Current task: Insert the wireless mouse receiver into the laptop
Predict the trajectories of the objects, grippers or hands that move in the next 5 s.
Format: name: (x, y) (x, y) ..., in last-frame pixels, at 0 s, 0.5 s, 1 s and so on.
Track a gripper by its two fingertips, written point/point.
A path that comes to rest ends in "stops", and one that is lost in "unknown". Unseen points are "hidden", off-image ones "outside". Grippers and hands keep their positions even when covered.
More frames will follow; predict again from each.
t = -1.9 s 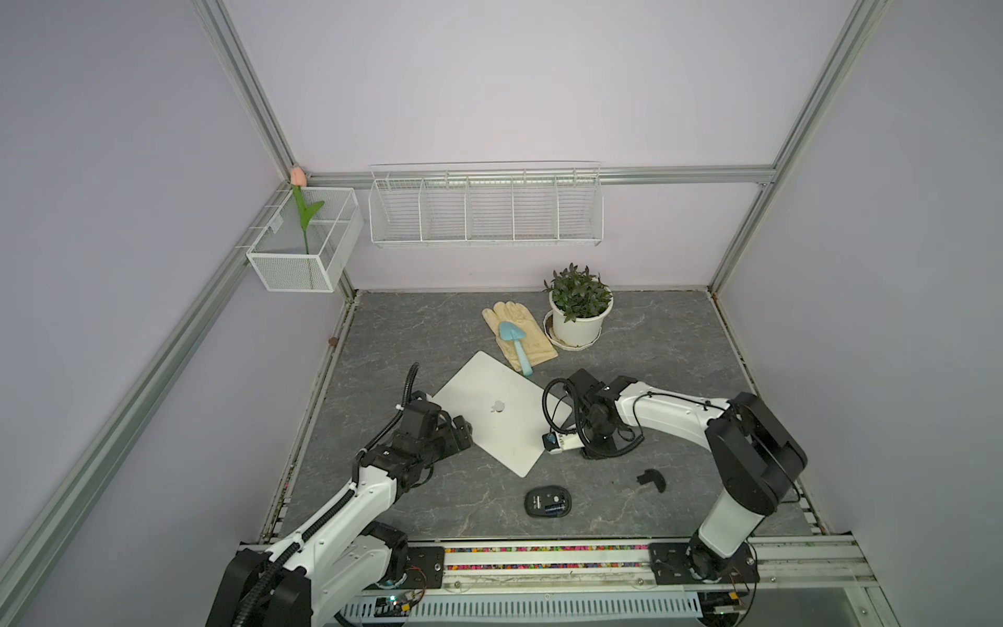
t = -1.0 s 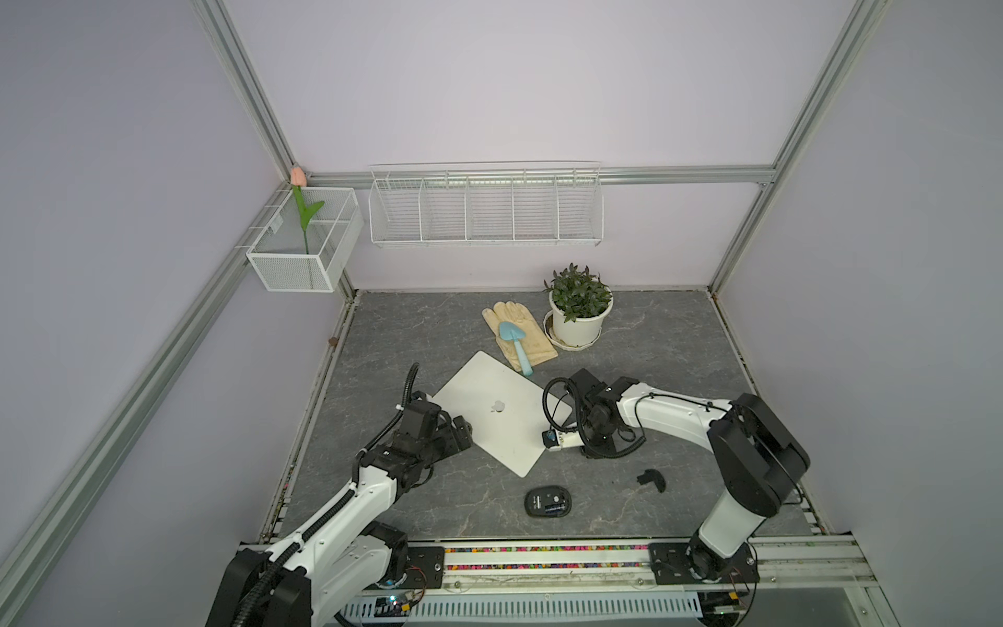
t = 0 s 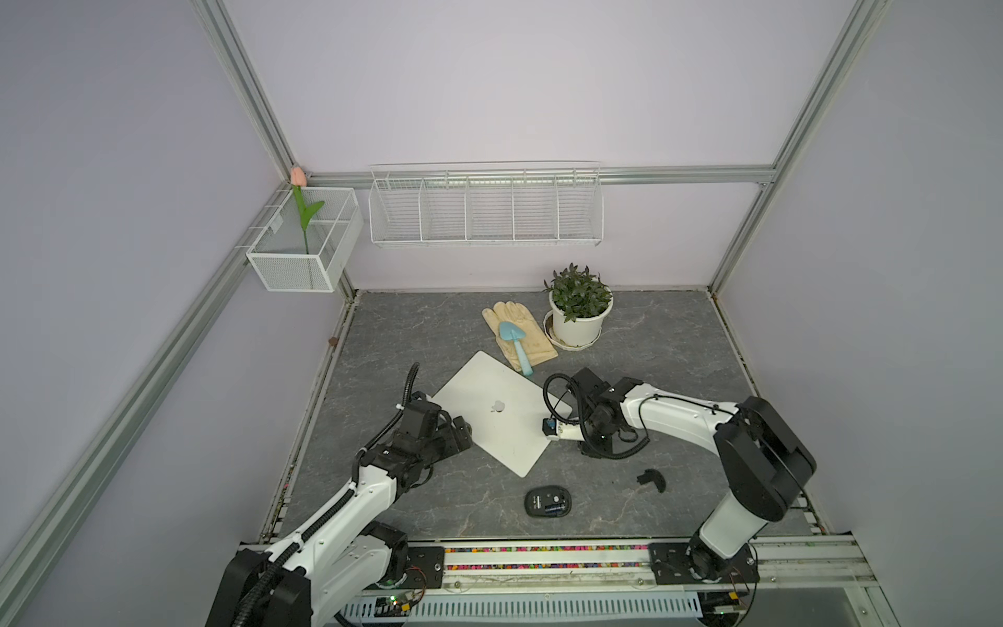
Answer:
robot's left gripper: (434, 445)/(469, 429) (435, 430)/(470, 413) (436, 417)/(470, 400) stops
robot's right gripper: (585, 450)/(585, 445) (578, 445)/(580, 440) (572, 438)/(574, 435) (567, 430)/(570, 426) (567, 430)/(570, 426) stops

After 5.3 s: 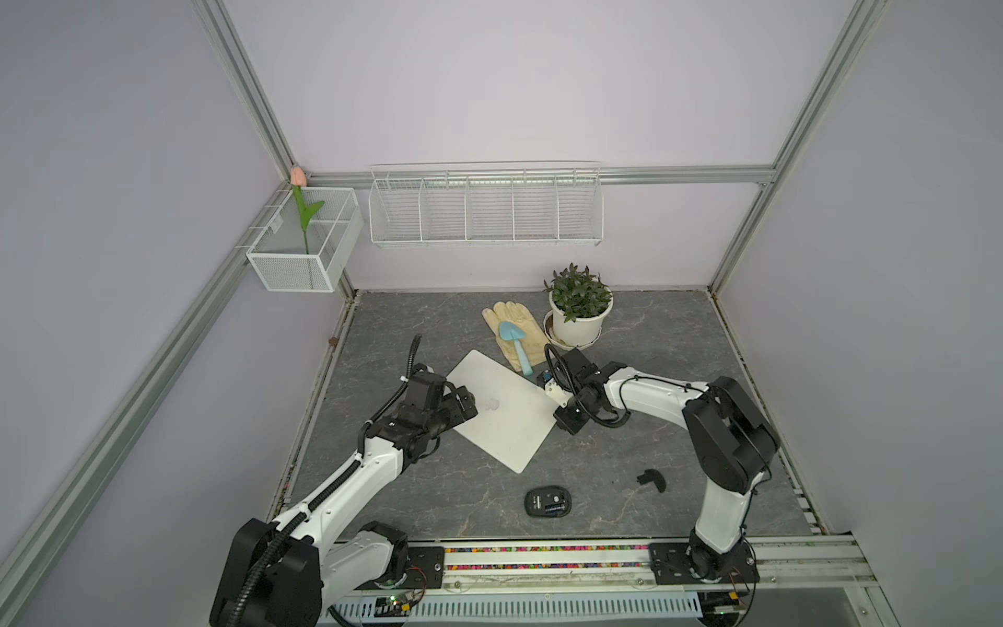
robot's left gripper: (438, 415)/(472, 398) (438, 415)/(472, 398) (437, 416)/(472, 399) (434, 414)/(469, 397) (419, 352)/(447, 333) (440, 348)/(466, 335) (449, 363)/(472, 355) stops
robot's right gripper: (560, 426)/(563, 422) (553, 421)/(557, 417) (548, 420)/(558, 412) (557, 398)/(577, 387) (575, 385)/(592, 380) (574, 412)/(592, 405) (578, 418)/(597, 410) (570, 427)/(585, 416) (564, 431)/(575, 420) (556, 427)/(566, 416) (553, 428)/(559, 418)

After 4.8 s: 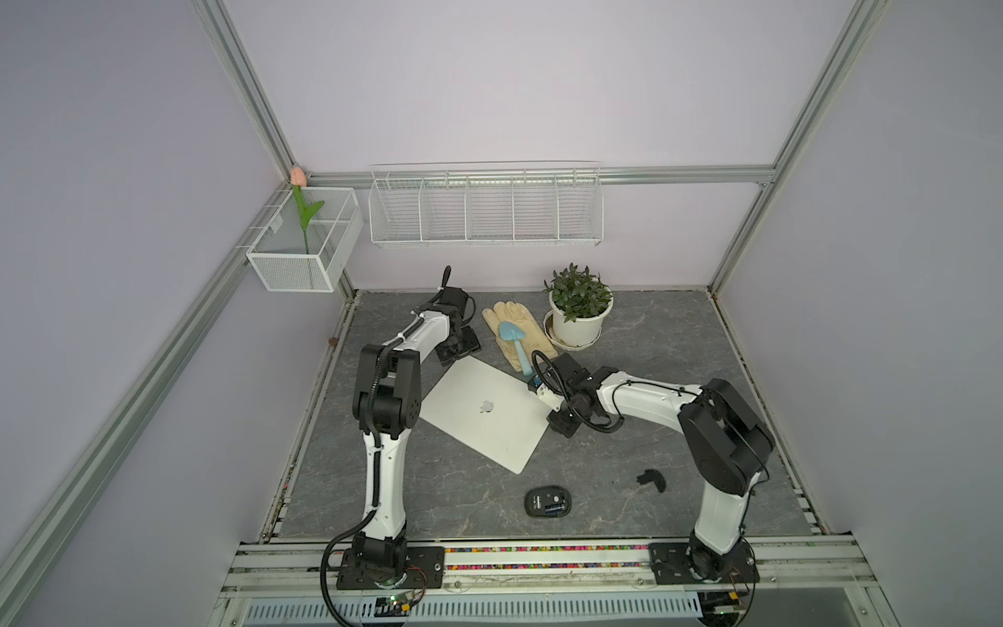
robot's right gripper: (553, 429)/(561, 418) (551, 427)/(557, 419) (553, 425)/(555, 421) (563, 428)/(566, 424) (560, 428)/(563, 424) (559, 427)/(561, 423) (555, 424)/(557, 420) (554, 424)/(557, 420) (553, 424)/(562, 413) (558, 411)/(566, 397) (563, 431)/(572, 420)

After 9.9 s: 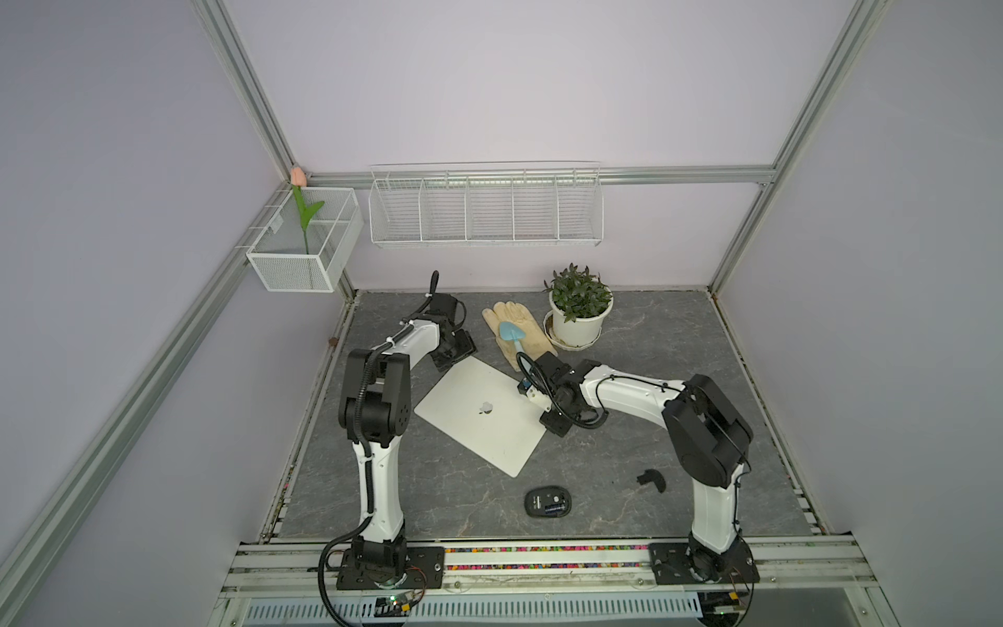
robot's left gripper: (454, 365)/(475, 353) (455, 364)/(476, 352) (455, 364)/(475, 352) (450, 369)/(471, 357) (440, 385)/(463, 374) (434, 395)/(470, 381) (438, 357)/(479, 362) (521, 454)/(528, 502) (538, 478)/(541, 524) (537, 481)/(540, 517) (539, 478)/(542, 502)
robot's right gripper: (551, 428)/(557, 420) (551, 411)/(562, 401) (558, 432)/(563, 428) (553, 424)/(556, 422) (556, 398)/(562, 395) (556, 399)/(575, 390) (601, 382)/(627, 378) (640, 396)/(660, 407) (640, 391)/(659, 401) (643, 390)/(663, 400) (643, 411)/(661, 419)

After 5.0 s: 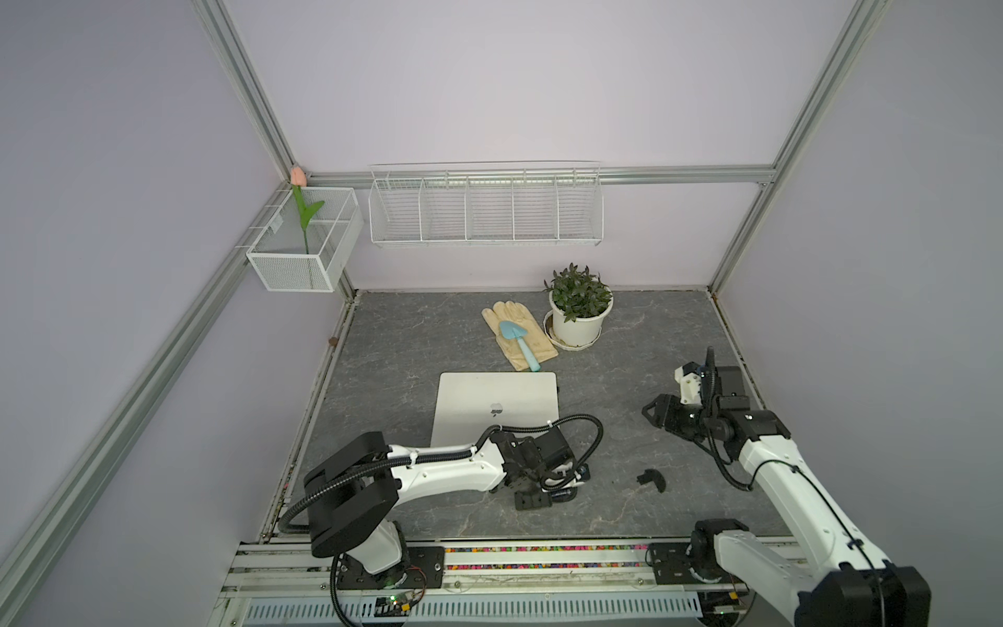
black wireless mouse: (555, 487) (556, 461) (554, 443) (554, 436) (553, 431) stops
black battery cover: (652, 478) (652, 478) hidden hidden hidden (652, 478) (651, 477) (661, 479) (655, 475) (622, 445) (599, 423)
robot's left gripper: (539, 478)/(542, 502) (534, 446)/(541, 470) (534, 434)/(543, 457) (535, 426)/(545, 450) (535, 426)/(545, 449) (533, 424)/(543, 448) stops
robot's right gripper: (643, 411)/(661, 419) (648, 445)/(672, 451) (648, 470)/(675, 474) (648, 487)/(675, 491) (650, 490)/(676, 492) (636, 477)/(661, 480) (621, 463)/(650, 468) (637, 464)/(666, 474) (629, 462)/(657, 472) (599, 435)/(624, 445) (586, 413)/(610, 423)

